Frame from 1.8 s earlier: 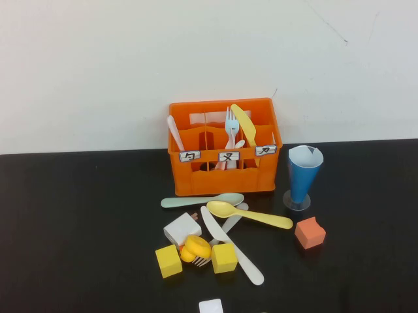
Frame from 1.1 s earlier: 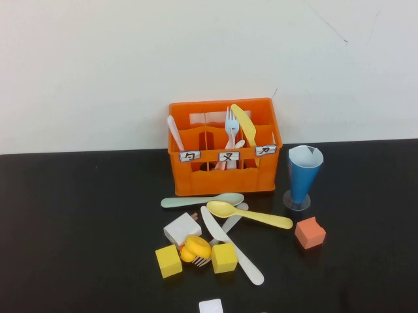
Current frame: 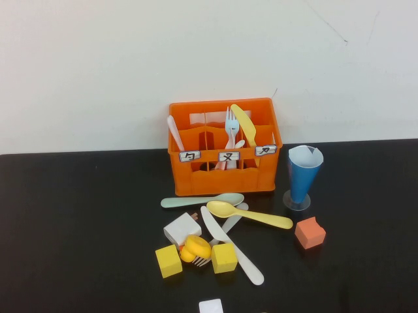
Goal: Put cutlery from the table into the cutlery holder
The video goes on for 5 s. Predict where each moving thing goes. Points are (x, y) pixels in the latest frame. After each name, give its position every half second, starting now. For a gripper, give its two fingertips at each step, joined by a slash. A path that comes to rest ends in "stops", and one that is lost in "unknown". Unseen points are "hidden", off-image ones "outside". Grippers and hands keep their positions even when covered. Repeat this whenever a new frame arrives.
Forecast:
white cube: (212, 311) (212, 311) (212, 311) (212, 311) (212, 311) hidden hidden (212, 311) (212, 311) (209, 299) (207, 286)
robot's left gripper: outside outside outside outside (60, 252)/(60, 252) (152, 280)/(152, 280) outside (261, 307)/outside outside outside outside

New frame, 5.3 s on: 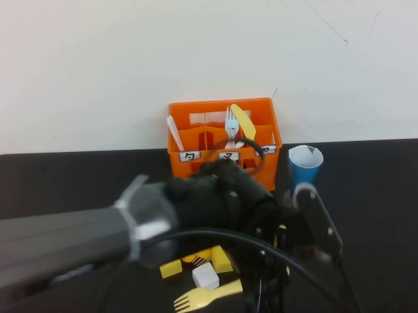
yellow plastic fork: (231, 288) (248, 264) (228, 186) (210, 130) (216, 113) (223, 96) (223, 90) (223, 87) (218, 72) (214, 110) (213, 143)
robot's left gripper: (267, 277)/(273, 291) (282, 243)/(292, 257) (263, 166)/(278, 173) (164, 113)/(178, 113) (135, 53)/(147, 52) (209, 59)/(220, 59) (222, 71)/(232, 72) (219, 61)/(230, 63) (213, 42)/(224, 44) (216, 79)/(226, 82) (197, 61)/(212, 64)

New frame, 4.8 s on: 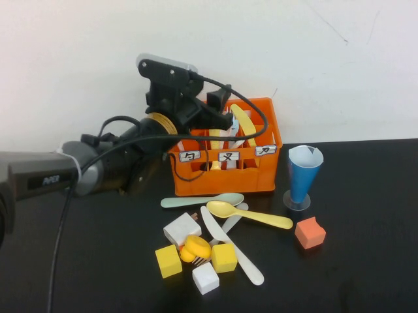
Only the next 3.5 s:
robot's left gripper: (205, 84)/(228, 88) (176, 56)/(177, 56) (84, 191)/(84, 191) outside outside outside stops

